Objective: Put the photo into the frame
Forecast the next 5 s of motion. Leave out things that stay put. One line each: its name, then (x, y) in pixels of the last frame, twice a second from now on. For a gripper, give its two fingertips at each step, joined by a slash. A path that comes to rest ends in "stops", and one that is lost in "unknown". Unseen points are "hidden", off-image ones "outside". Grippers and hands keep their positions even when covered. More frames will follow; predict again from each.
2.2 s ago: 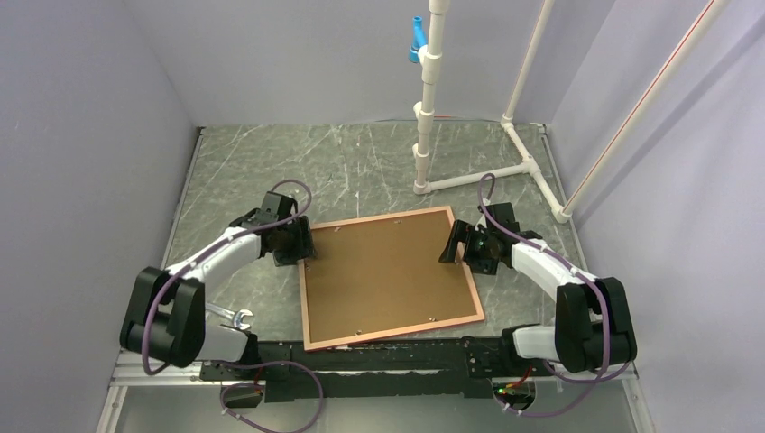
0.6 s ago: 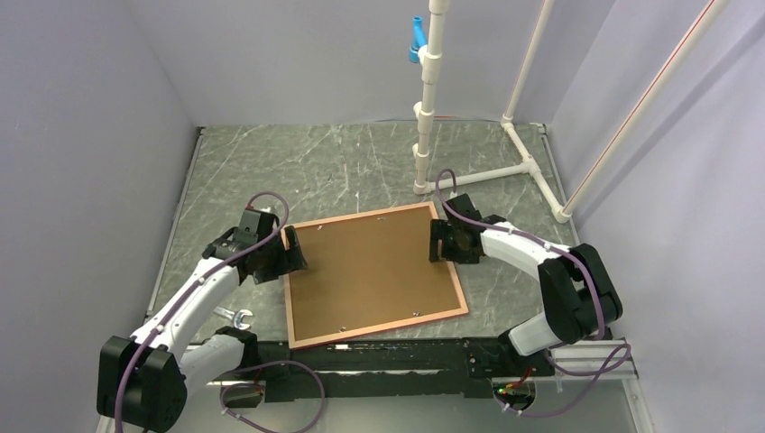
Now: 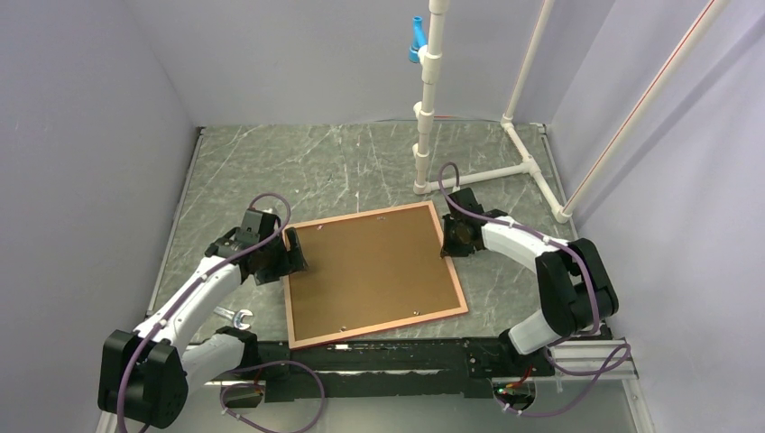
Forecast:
pink picture frame with brown backing: (368, 272) (372, 273) (378, 276) (378, 276) (378, 276) stops
robot's left gripper: (280, 277)/(307, 267) (277, 278)/(304, 268) (276, 280)/(302, 271) (285, 270)/(306, 263) (294, 260)/(302, 257) (297, 261)/(302, 259) (292, 267)/(309, 262) (297, 270)/(308, 266) (298, 269)/(305, 267) (294, 271)/(316, 264) (292, 275)/(308, 271)
robot's right gripper: (444, 253)/(448, 254) (448, 254)/(449, 254) (453, 264)/(468, 267) (448, 263)/(470, 268) (446, 264)/(468, 269) (445, 265)/(467, 269) (444, 265)/(467, 270) (444, 266)/(467, 271) (444, 267)/(467, 271) (438, 249)/(466, 253) (413, 232)/(442, 227)

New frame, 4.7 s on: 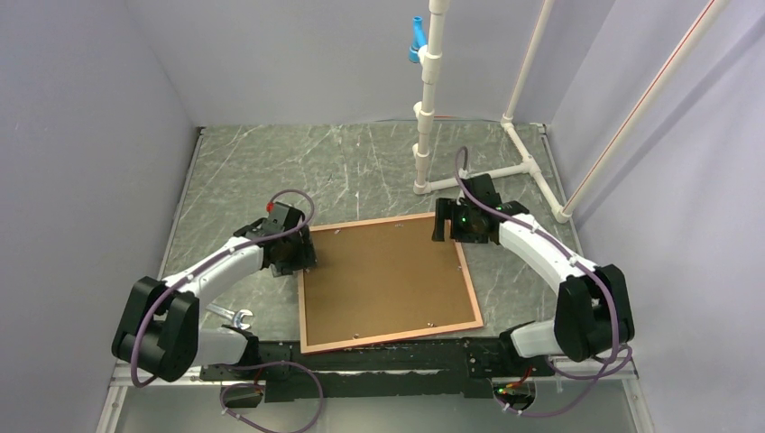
robot's right gripper: (433, 238)/(462, 240) (408, 232)/(437, 226) (399, 222)/(429, 214) (397, 223)/(424, 213) (396, 222)/(420, 212) (398, 223)/(426, 213) (401, 224)/(429, 214) (403, 222)/(431, 215) (402, 222)/(429, 216) stops

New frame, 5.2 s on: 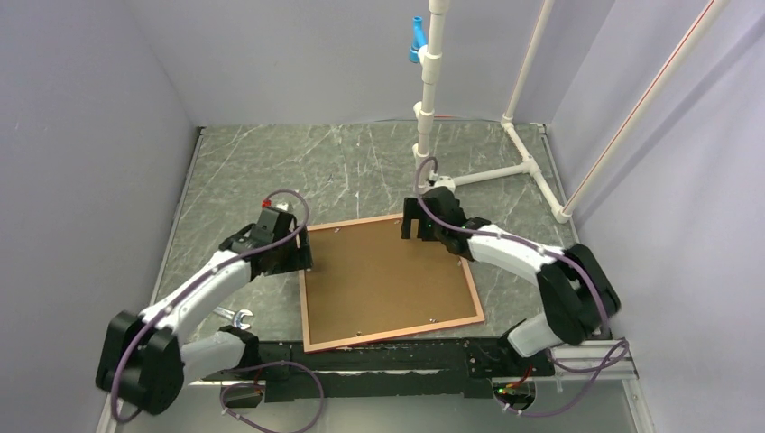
pink picture frame with brown backing: (385, 275) (385, 275) (371, 275) (377, 280) (379, 282) (378, 280) (371, 258) (370, 254) (370, 252) (366, 245) (359, 241)
robot's left gripper: (286, 268)/(311, 264) (298, 249)/(326, 251) (309, 244)/(333, 251) (321, 263)/(346, 274) (292, 292)/(327, 292) (294, 295)/(326, 288) (290, 261)/(322, 255) (284, 246)/(318, 243) (332, 264)/(362, 282) (348, 282)/(371, 312) (341, 279)/(362, 303)
robot's right gripper: (403, 227)/(435, 228) (451, 258)/(481, 271) (426, 263)/(455, 273) (430, 275)/(461, 283) (435, 283)/(466, 293) (434, 280)/(465, 291) (423, 264)/(454, 274) (432, 284)/(461, 293) (437, 303)/(439, 303) (442, 283)/(443, 283) (441, 278)/(442, 279)

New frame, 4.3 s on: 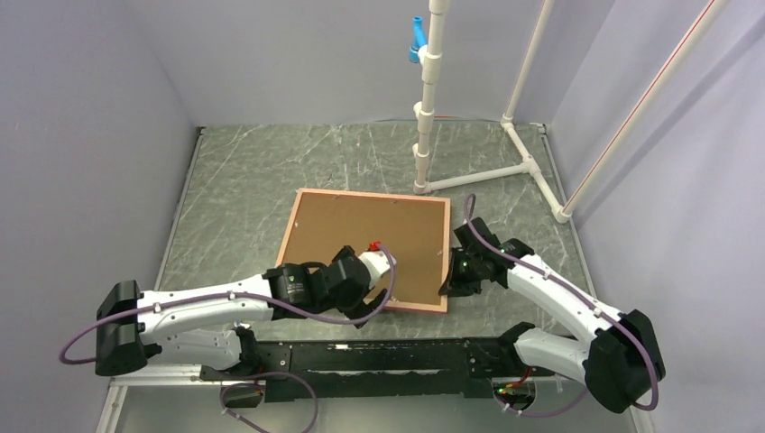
pink picture frame with brown backing: (368, 246) (361, 242) (354, 239) (351, 238) (350, 237) (348, 237) (346, 234) (344, 231) (337, 232) (331, 231) (329, 226)
robot's left gripper: (348, 278)/(372, 307) (343, 281)/(366, 309) (337, 276)/(352, 291) (329, 271)/(347, 287) (333, 273)/(361, 294) (341, 276)/(367, 299) (341, 272)/(363, 302) (344, 272)/(362, 304) (337, 263)/(353, 287) (336, 267)/(338, 271) (332, 259)/(336, 265)
robot's right gripper: (444, 292)/(445, 293) (441, 277)/(442, 277) (436, 277)/(436, 277) (421, 272)/(440, 278) (414, 284)/(430, 288) (418, 290)/(419, 290) (421, 278)/(422, 278) (421, 269)/(422, 269) (419, 268)/(421, 268) (404, 255)/(418, 256) (421, 226)/(451, 217)

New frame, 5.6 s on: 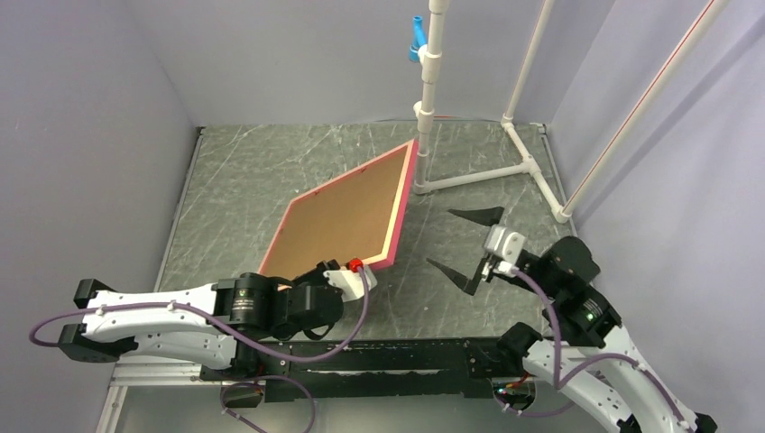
pink picture frame with brown backing: (338, 220) (342, 227) (342, 228) (335, 233) (312, 240) (322, 239) (333, 238) (340, 240) (338, 245) stops
robot's left gripper: (327, 272)/(332, 280) (328, 276)/(333, 285) (325, 275)/(330, 284) (313, 258)/(339, 288) (302, 235)/(336, 262) (287, 230)/(317, 248) (307, 250)/(342, 264) (312, 263)/(349, 270) (330, 258)/(365, 264) (289, 256)/(326, 261) (289, 261)/(325, 266)
robot's right gripper: (427, 256)/(446, 210) (396, 261)/(395, 217) (383, 255)/(380, 243) (383, 258)/(381, 251) (385, 253)/(384, 244) (385, 243)/(386, 235) (398, 248)/(402, 245) (423, 246)/(427, 248) (421, 248)/(427, 251) (422, 238)/(446, 249) (430, 252)/(456, 266)

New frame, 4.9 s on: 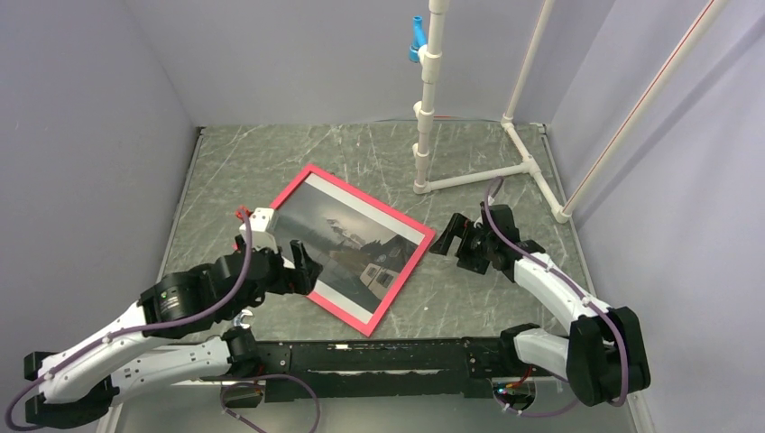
pink picture frame with brown backing: (337, 245) (332, 245) (326, 245) (352, 255) (384, 260) (386, 259) stops
robot's left gripper: (285, 260)/(321, 265) (307, 264)/(344, 270) (313, 268)/(350, 272) (311, 268)/(346, 271) (281, 275)/(315, 268) (280, 281)/(310, 271) (294, 282)/(321, 276) (303, 289)/(329, 284) (301, 293)/(330, 288) (299, 256)/(327, 258) (255, 231)/(290, 231)
robot's right gripper: (431, 248)/(457, 262) (397, 279)/(427, 288) (392, 276)/(400, 278) (424, 270)/(427, 270) (462, 269)/(466, 270) (452, 267)/(477, 270) (439, 255)/(465, 259) (437, 233)/(462, 237) (436, 236)/(464, 241) (446, 224)/(478, 229) (466, 224)/(501, 227)

